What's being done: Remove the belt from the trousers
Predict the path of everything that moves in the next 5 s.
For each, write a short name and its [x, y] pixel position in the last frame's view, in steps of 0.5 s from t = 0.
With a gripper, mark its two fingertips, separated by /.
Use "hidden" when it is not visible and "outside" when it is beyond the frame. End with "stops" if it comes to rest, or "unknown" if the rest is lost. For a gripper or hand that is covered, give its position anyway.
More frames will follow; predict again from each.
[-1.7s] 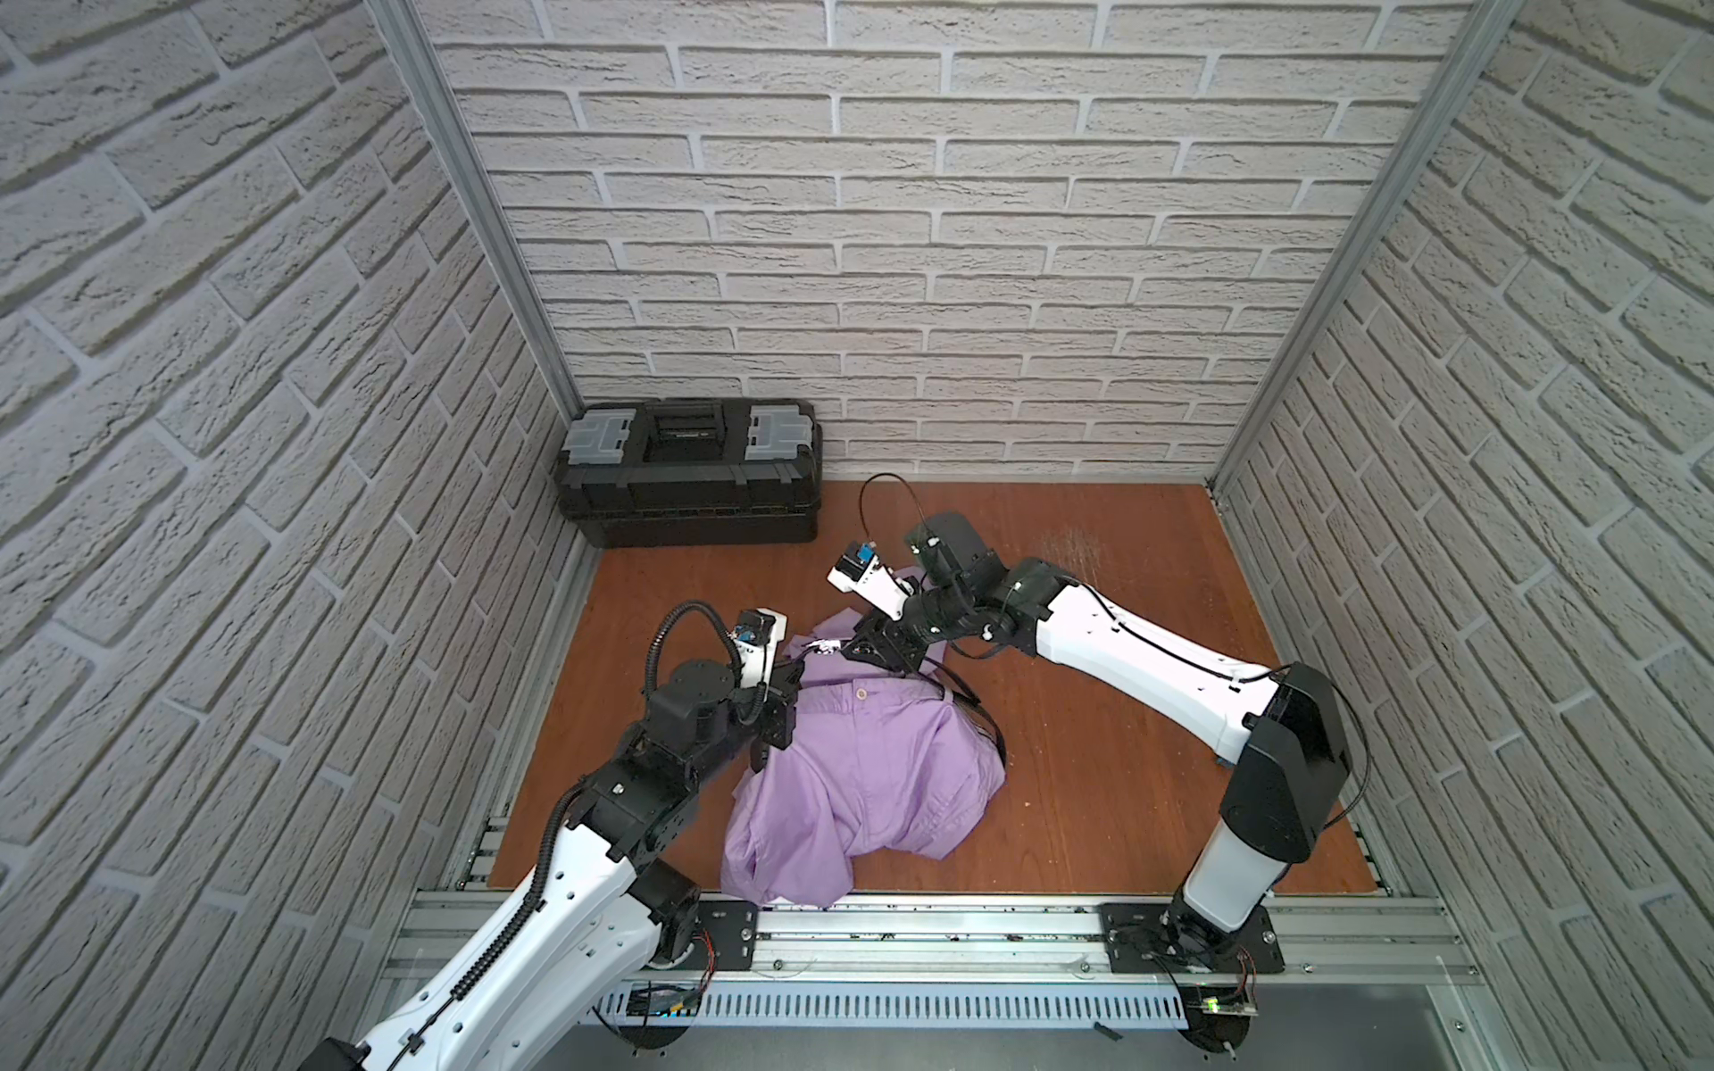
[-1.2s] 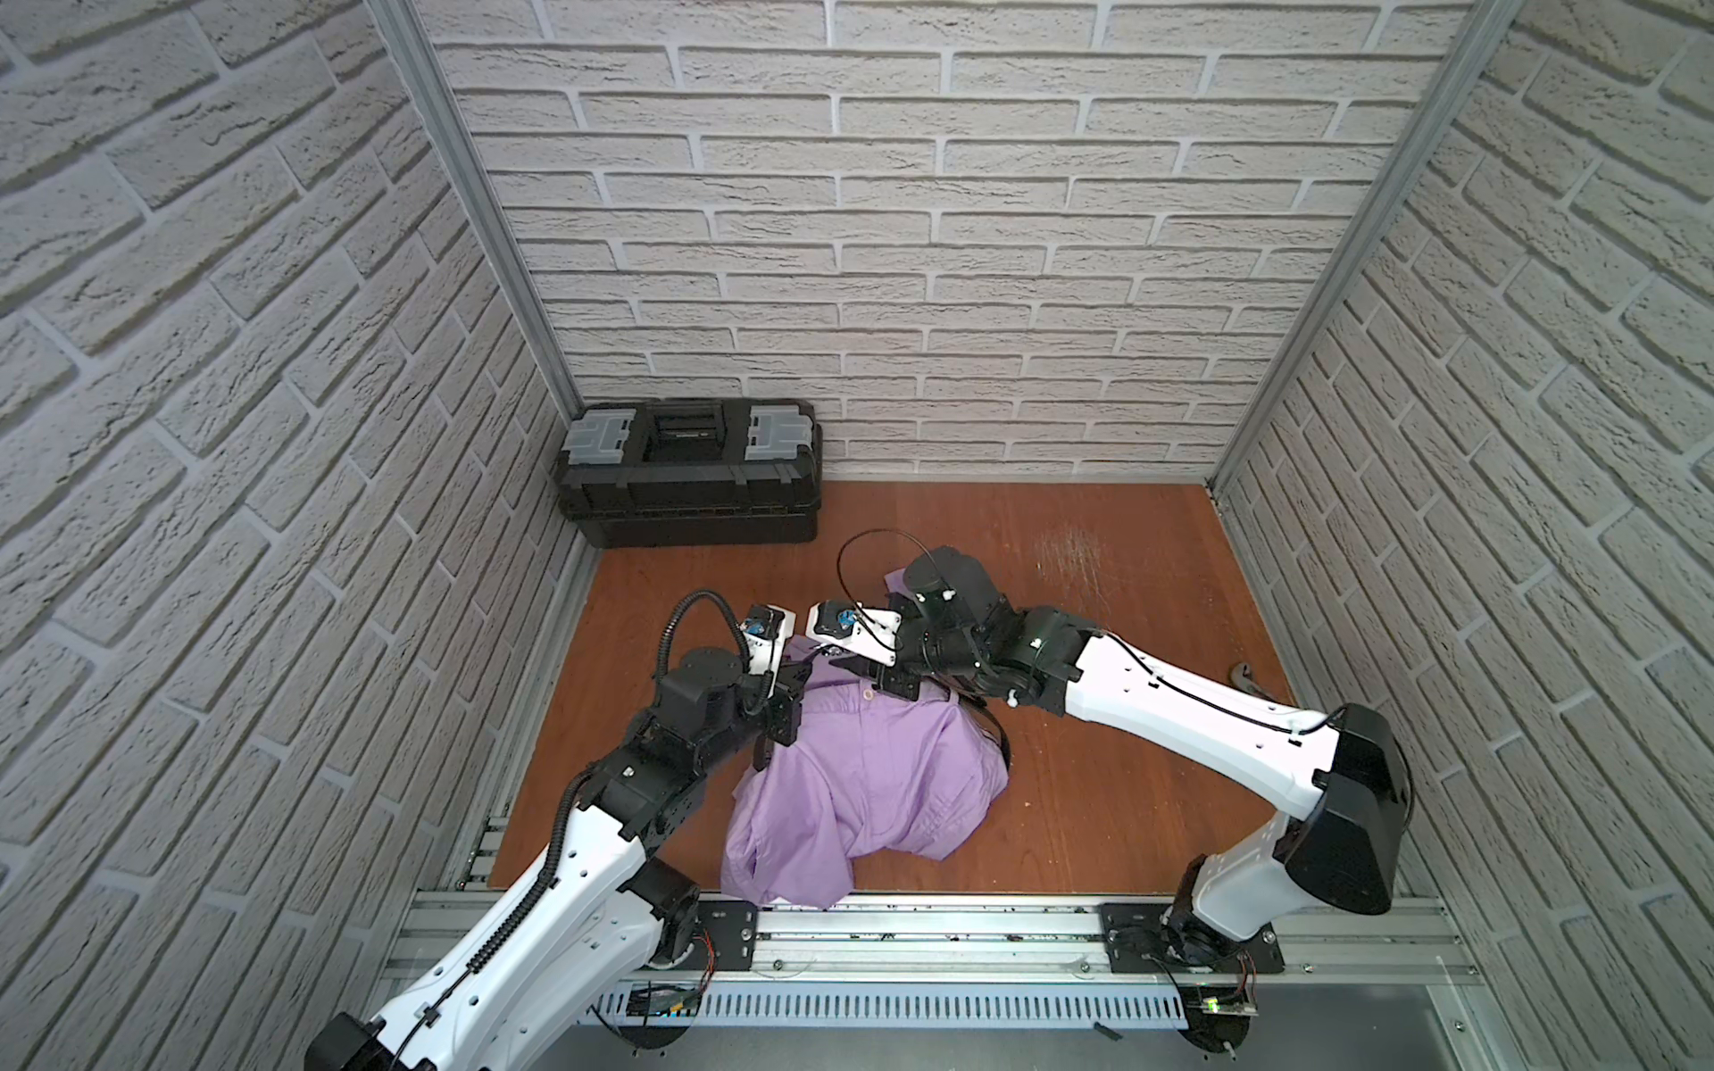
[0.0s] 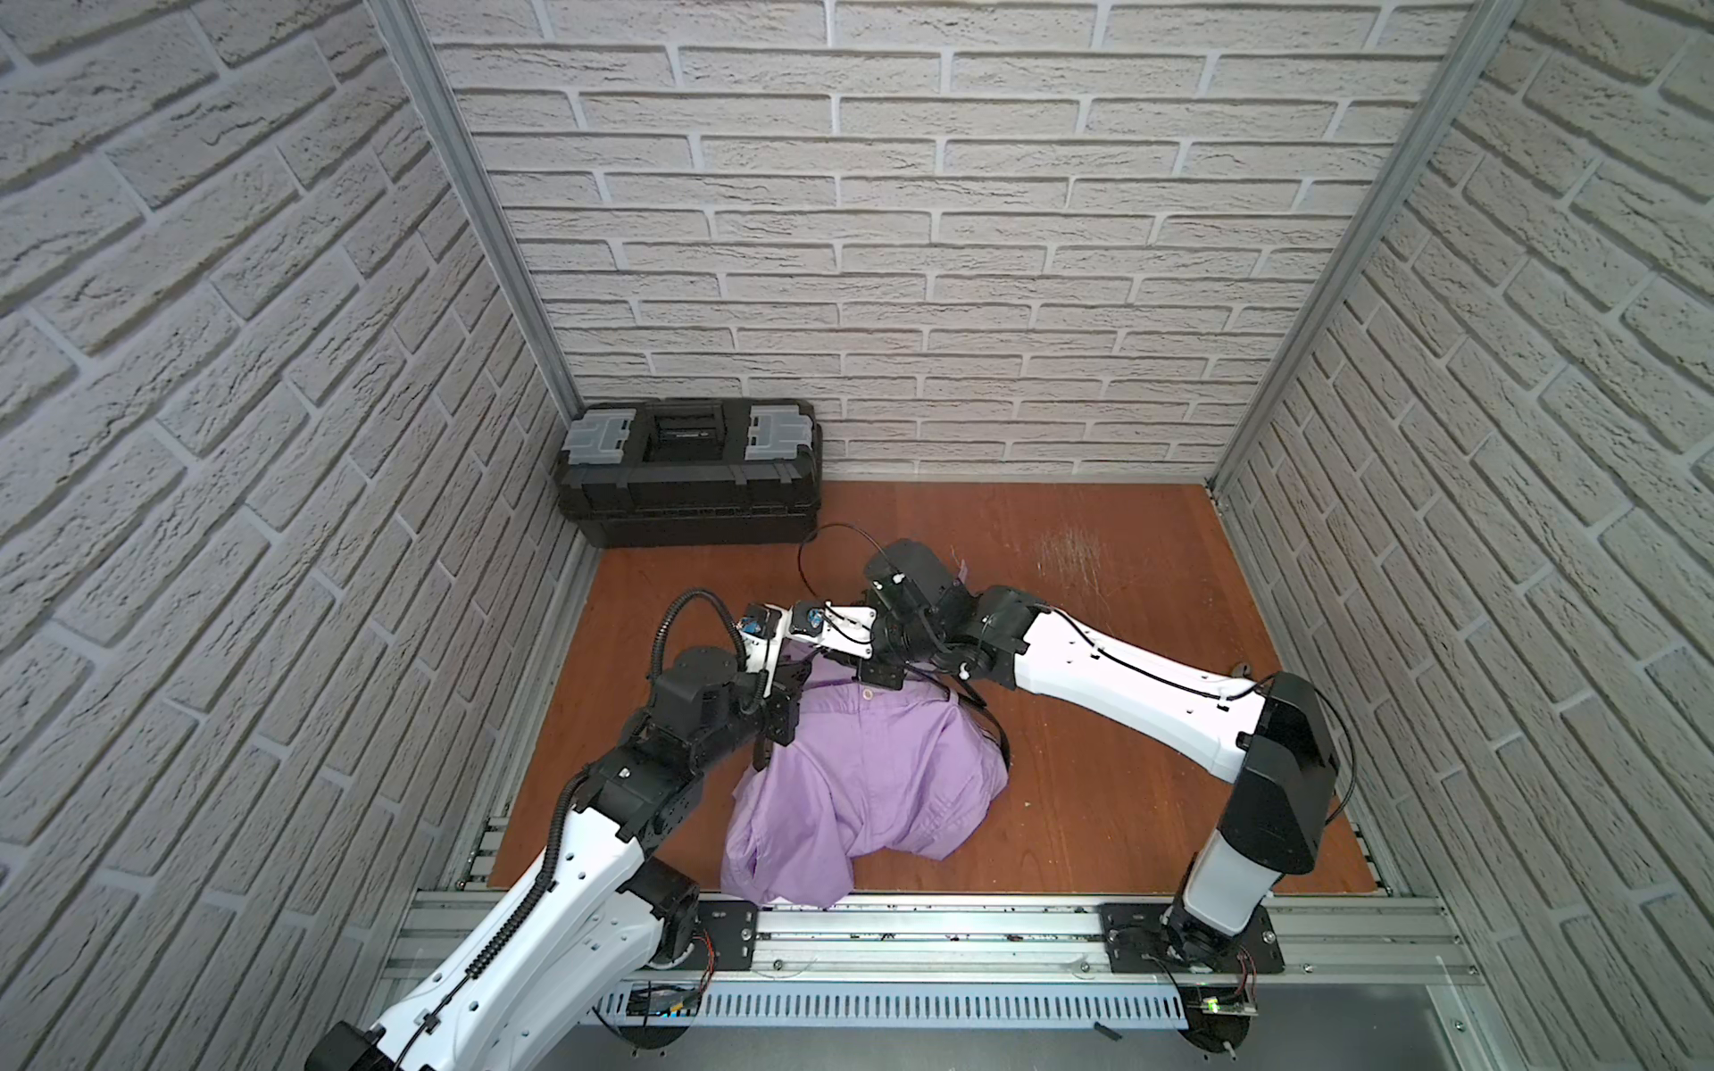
purple trousers: [860, 766] [857, 766] [857, 766] [855, 768] [829, 765] stops
black belt with metal buckle: [886, 693] [884, 693] [883, 694] [880, 696] [859, 689] stops
robot's left gripper: [809, 668]/[811, 668] [805, 669]/[807, 670] [802, 672]/[804, 672] [795, 676]/[797, 677] [770, 660]/[771, 660] stops
robot's right gripper: [827, 656]/[830, 641] [826, 653]/[829, 637] [821, 651]/[823, 643] [821, 652]/[822, 649] [826, 655]/[832, 634] [814, 613]/[821, 589] [799, 637]/[804, 610] [804, 646]/[809, 623] stops

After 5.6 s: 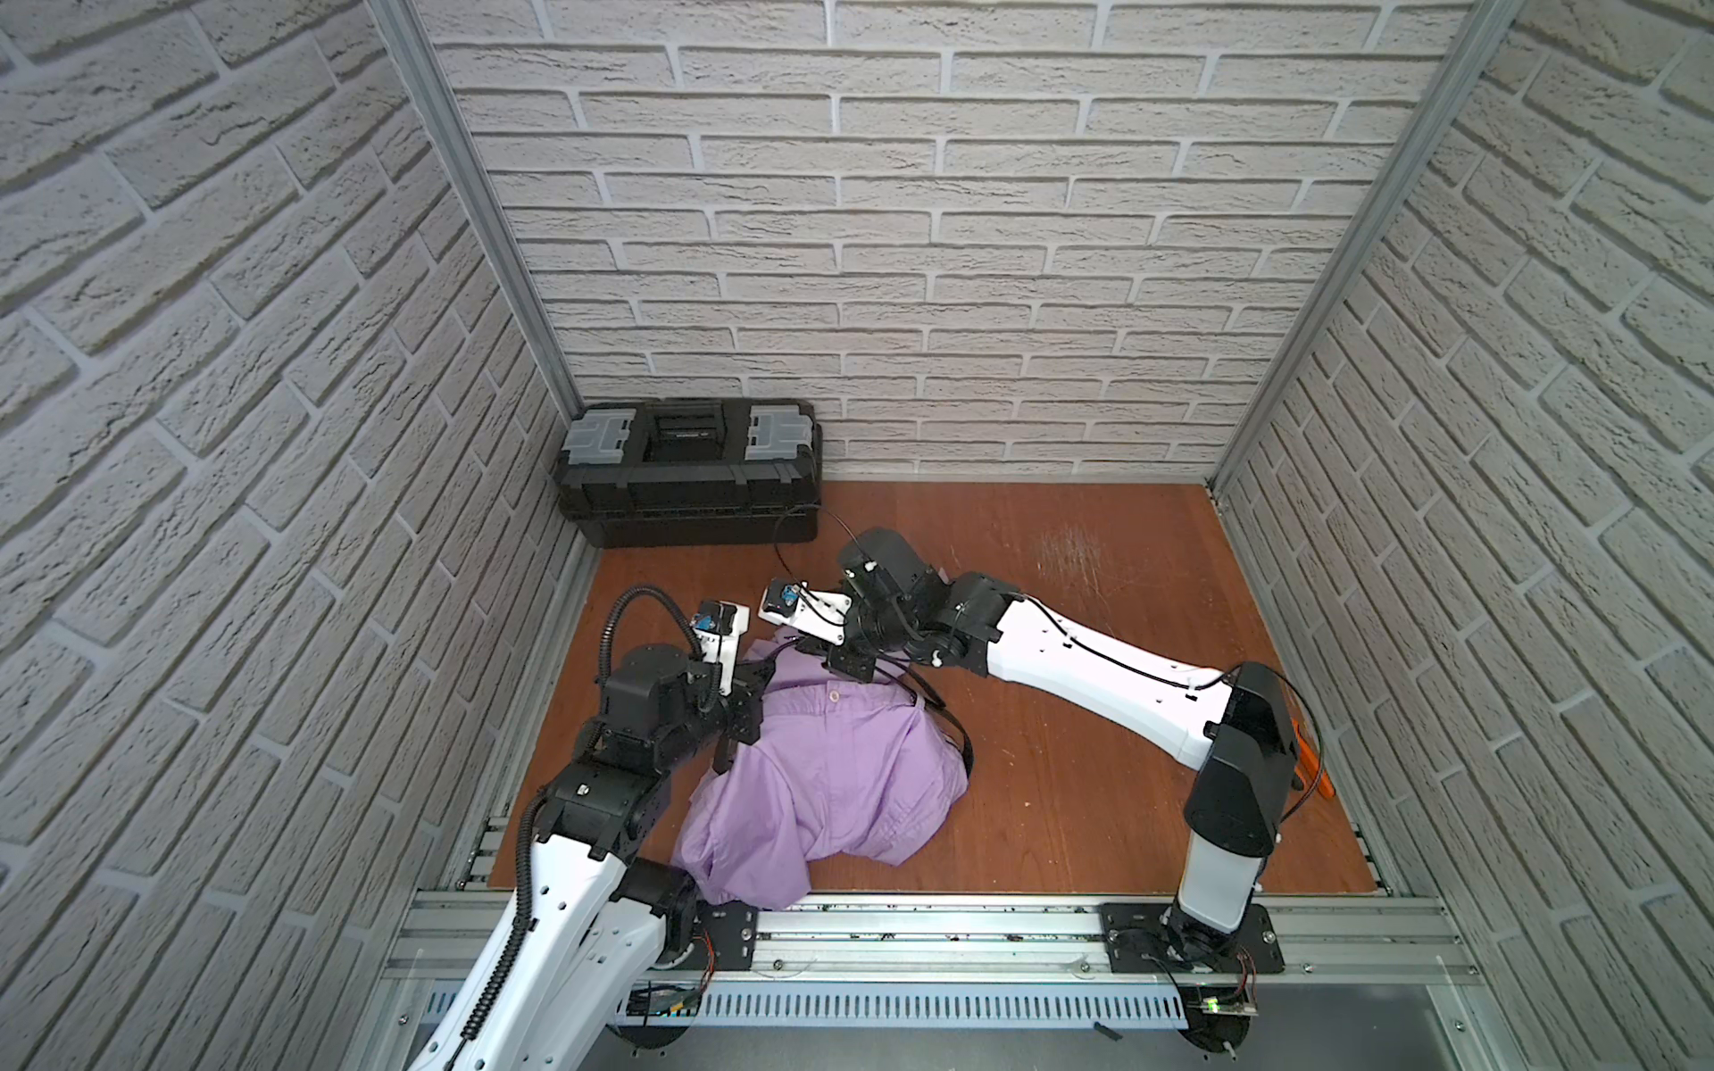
purple trousers: [819, 766] [819, 766] [819, 766] [819, 766] [819, 768] [817, 774] [801, 758] [790, 738] [761, 723] [763, 732] [760, 741]
black belt with metal buckle: [849, 691] [849, 693] [849, 693] [849, 694] [849, 696] [846, 702] [838, 675] [827, 632] [780, 603] [783, 620] [796, 642]
robot's left gripper: [772, 667]/[773, 667] [770, 668]/[772, 669] [771, 668]/[773, 668] [771, 668]/[773, 669] [768, 672]/[770, 673] [758, 681]/[759, 681] [729, 628]/[732, 627] [707, 570]/[708, 569] [680, 556]/[681, 555] [686, 601]/[687, 599] [694, 646]/[695, 645]
robot's right gripper: [799, 649]/[802, 638] [802, 651]/[806, 636] [795, 647]/[800, 630] [797, 644]/[799, 637] [798, 646]/[800, 642] [808, 662]/[809, 658] [825, 642]/[827, 639] [856, 618]/[858, 615] [897, 614]/[903, 610] [875, 610]/[903, 595] [849, 694]/[876, 670]

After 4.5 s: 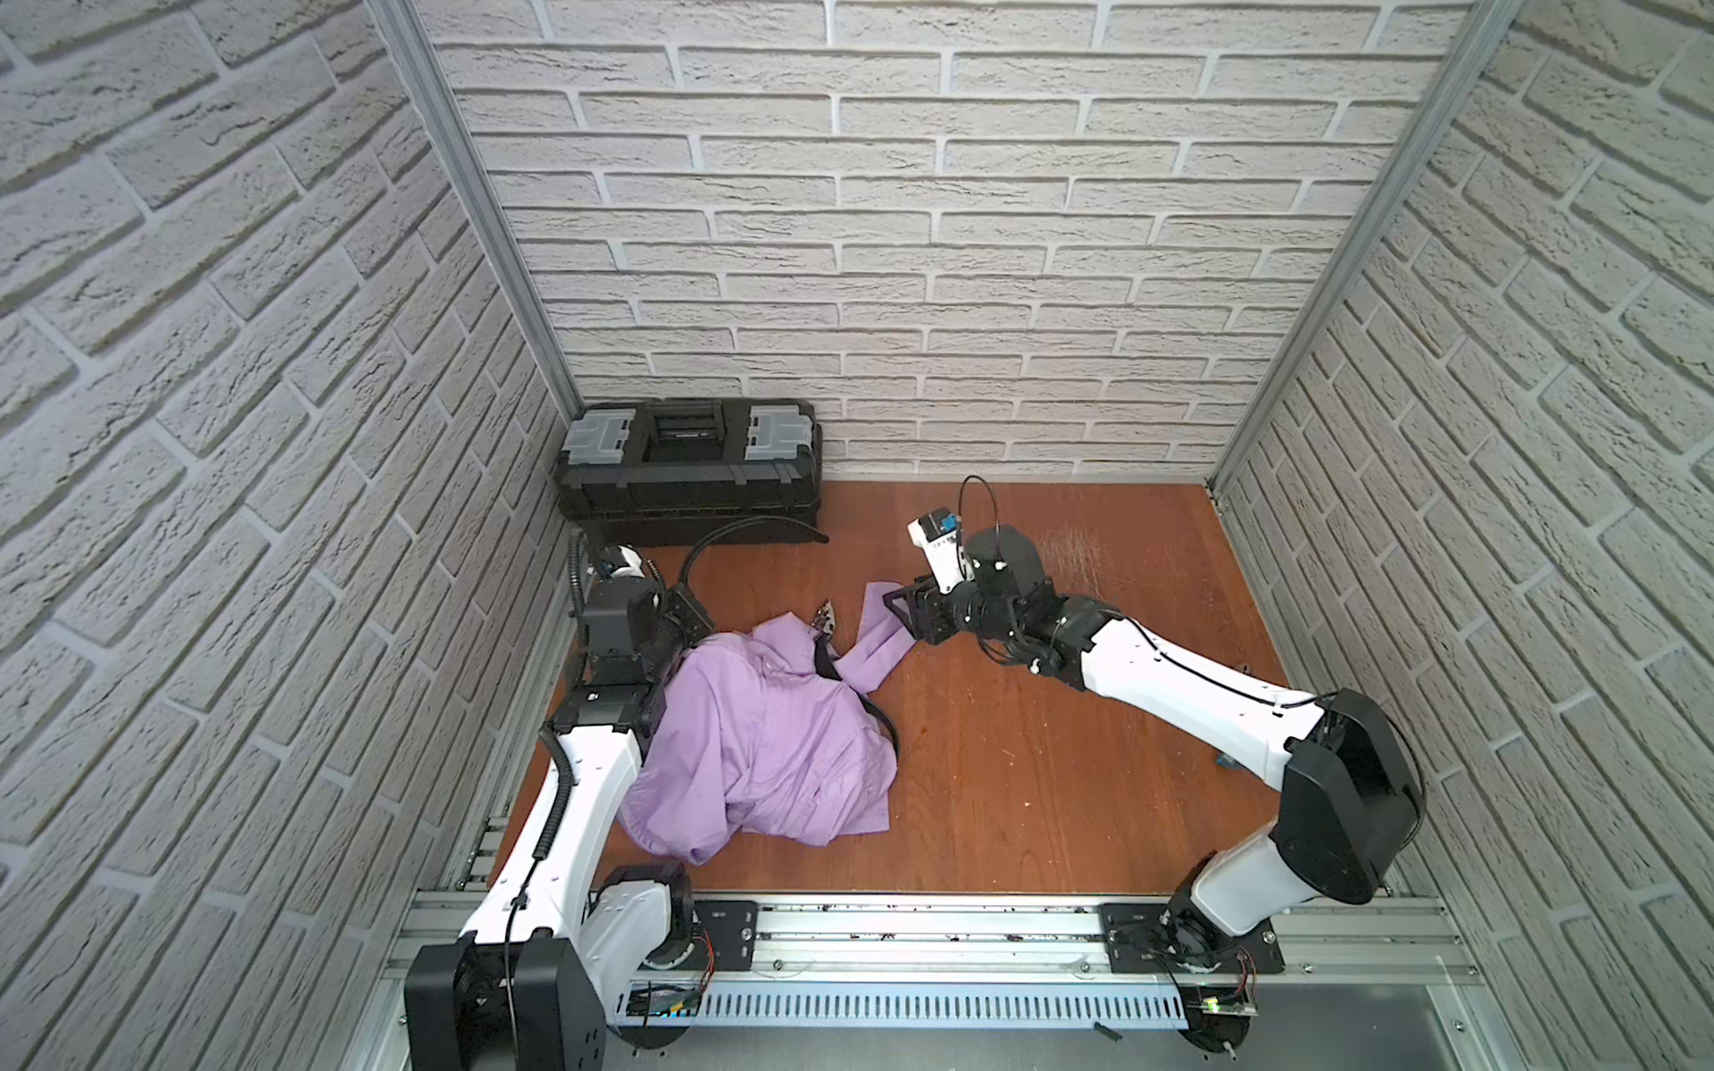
purple trousers: [763, 731] [758, 742] [790, 724] [866, 656] [886, 637] stops
black belt with metal buckle: [782, 619] [795, 643] [811, 627] [866, 593] [885, 582] [889, 577] [884, 551] [844, 534] [831, 528] [817, 531] [811, 536]
robot's left gripper: [687, 596]/[689, 595] [693, 645]/[694, 643] [703, 649]/[707, 645] [732, 593]/[773, 588] [804, 511]/[851, 547] [841, 526]/[871, 544] [832, 499]/[833, 500] [750, 479]/[752, 480] [746, 477]/[748, 477] [734, 483]/[737, 483] [679, 505]/[682, 505]
robot's right gripper: [881, 603]/[909, 589] [849, 694]/[877, 670] [859, 649]/[860, 648] [904, 539]/[904, 538] [902, 529]/[903, 528] [902, 537]/[902, 536] [897, 535]/[920, 514] [912, 562]/[942, 538] [869, 544]/[904, 509] [836, 570]/[868, 533] [856, 556]/[870, 543]

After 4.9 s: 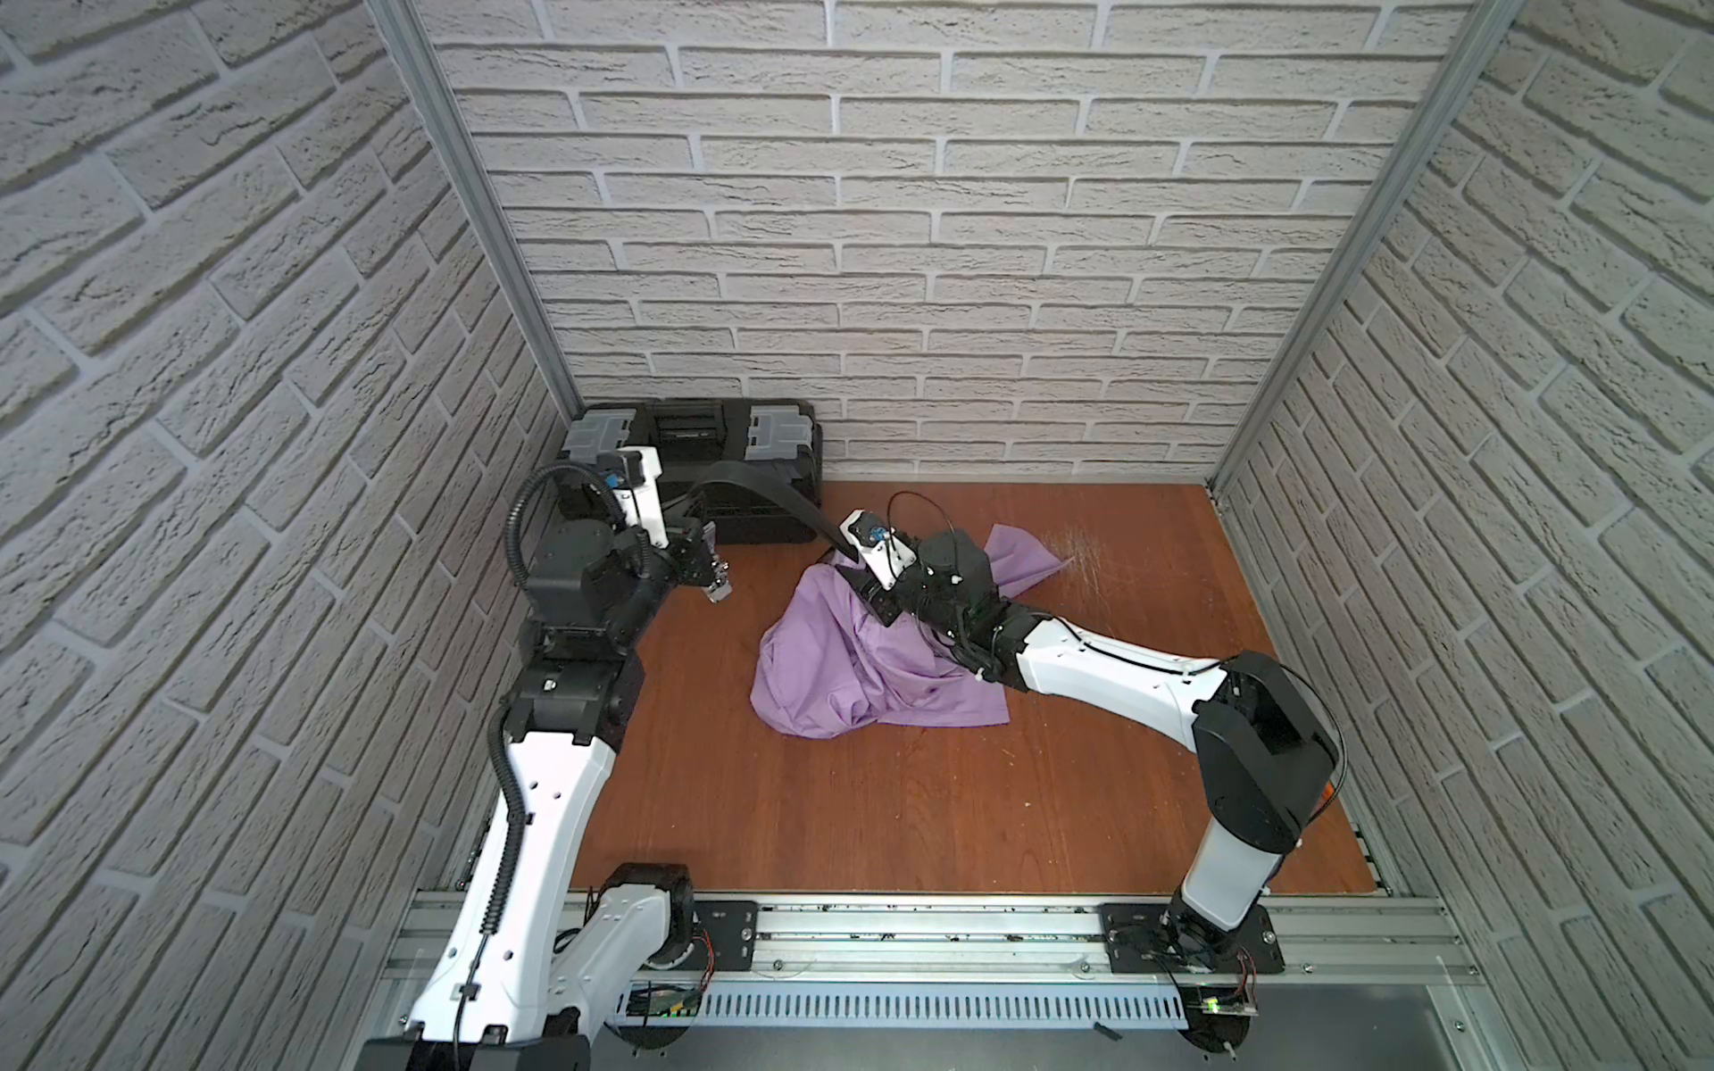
purple trousers: [886, 645] [935, 652] [969, 657] [979, 659] [978, 660] [973, 660] stops
black belt with metal buckle: [804, 533] [863, 556] [903, 568] [900, 582] [860, 560] [787, 525] [745, 514] [788, 553] [790, 601] [800, 617] [799, 631]
robot's left gripper: [696, 498]/[698, 498] [680, 557]/[707, 550] [822, 525]/[864, 551] [913, 507]/[931, 524] [861, 492]/[863, 494] [703, 434]/[706, 435] [655, 430]/[658, 430] [717, 536]/[722, 536] [734, 495]/[784, 511] [858, 478]/[900, 529] [910, 512]/[912, 516]
robot's right gripper: [841, 564]/[864, 540] [907, 542]/[910, 538] [937, 538]/[941, 534] [949, 542]/[953, 537] [943, 544]/[959, 530] [947, 546]/[959, 537] [954, 540]/[959, 537] [971, 513]/[975, 511] [940, 518]/[944, 514] stops

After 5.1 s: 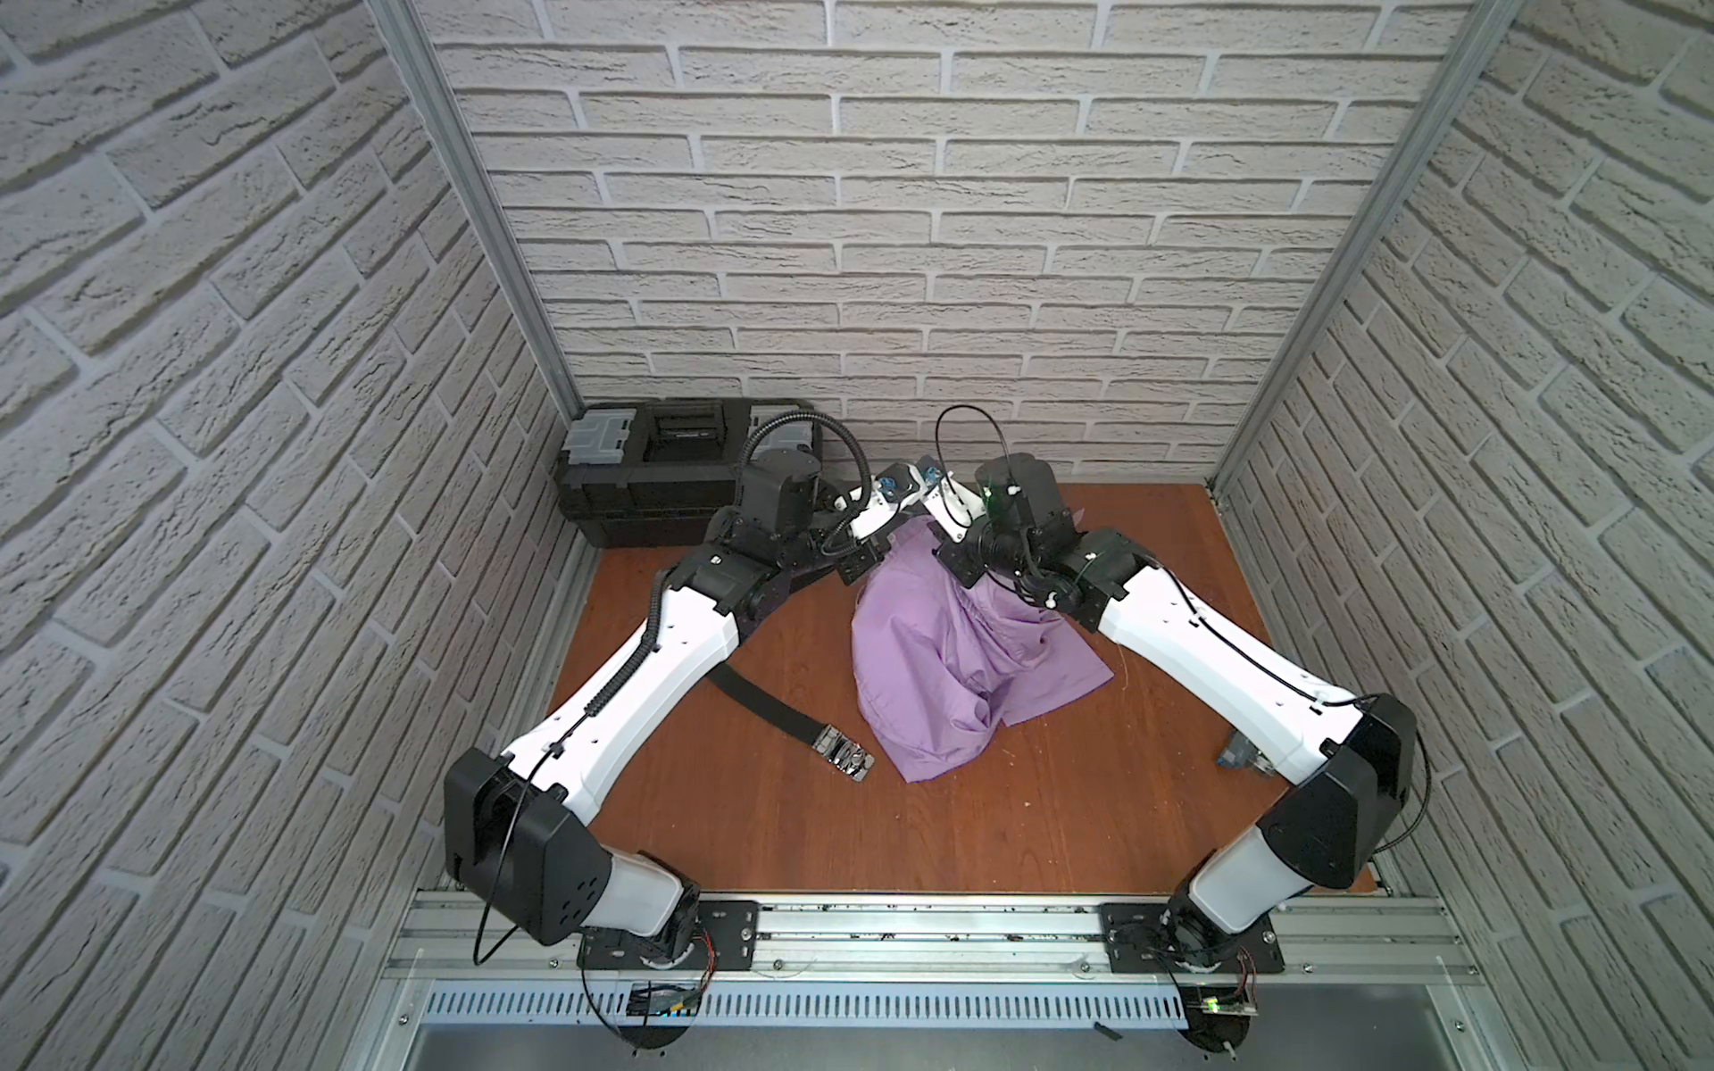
black belt with metal buckle: [798, 635] [774, 612] [762, 606] [767, 631] [753, 622] [753, 637] stops
robot's left gripper: [897, 511]/[901, 517] [774, 472]/[781, 476] [729, 465]/[736, 468] [738, 560]/[744, 560] [701, 590]/[722, 586] [637, 560]/[702, 550] [619, 648]/[682, 630] [652, 641]/[709, 629] [657, 630]/[717, 621] stops
robot's right gripper: [934, 525]/[942, 516] [943, 532]/[953, 525] [967, 572]/[989, 561] [964, 539]/[1008, 517] [982, 524]/[1031, 501] [1051, 538]/[1121, 523] [1126, 600]/[1197, 604] [1106, 586]/[1173, 588] [1109, 610]/[1174, 614] [1096, 615]/[1158, 618] [1094, 614]/[1157, 617]

